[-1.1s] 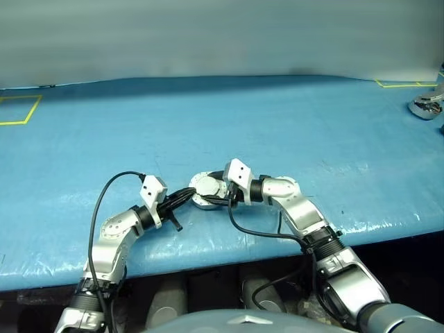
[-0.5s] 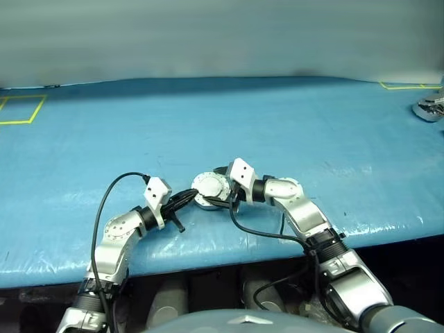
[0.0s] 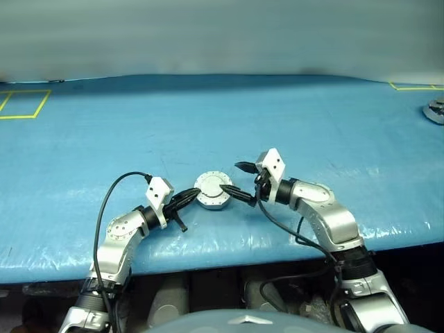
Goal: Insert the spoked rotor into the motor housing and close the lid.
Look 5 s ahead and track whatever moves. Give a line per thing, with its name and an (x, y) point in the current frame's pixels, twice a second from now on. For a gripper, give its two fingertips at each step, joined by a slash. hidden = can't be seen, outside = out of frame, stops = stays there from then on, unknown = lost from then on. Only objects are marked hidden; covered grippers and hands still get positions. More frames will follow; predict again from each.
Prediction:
round silver lid: (213, 187) (212, 187) (209, 188) (211, 181) (216, 167) (218, 151) (207, 151) (200, 157) (198, 158) (185, 164) (137, 156)
round metal motor housing: (214, 192) (212, 192) (211, 192) (212, 184) (217, 170) (219, 153) (208, 154) (200, 160) (199, 160) (185, 166) (137, 159)
left gripper: (198, 188)/(201, 190) (196, 186)/(199, 188) (195, 186)/(197, 189) (191, 181)/(197, 184) (186, 172)/(197, 177) (188, 168)/(201, 170) (200, 166)/(206, 162) (204, 161)/(209, 153) (205, 158)/(209, 150) (189, 162)/(192, 153) (140, 157)/(139, 146)
right gripper: (219, 185)/(234, 164) (225, 190)/(237, 187) (221, 192)/(227, 195) (224, 182)/(228, 187) (230, 164)/(232, 173) (233, 146)/(234, 156) (224, 146)/(225, 155) (217, 151)/(219, 160) (216, 153)/(218, 162) (222, 142)/(226, 154) (232, 136)/(235, 149)

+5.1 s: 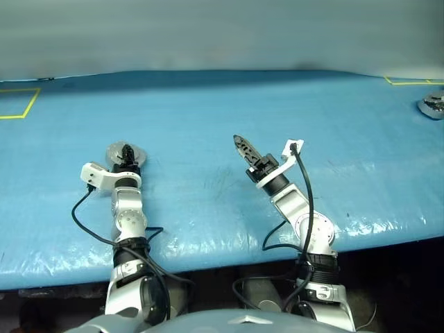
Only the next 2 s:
round silver lid: (126, 154) (110, 155) stops
round metal motor housing: (126, 157) (112, 159) (111, 161) stops
left gripper: (129, 156)/(127, 144) (117, 157)/(111, 139) (97, 172)/(91, 153) (168, 157)/(191, 174) (183, 171)/(203, 192)
right gripper: (234, 135)/(237, 148) (225, 151)/(228, 162) (226, 154)/(232, 161) (234, 164)/(249, 153) (234, 175)/(252, 156)

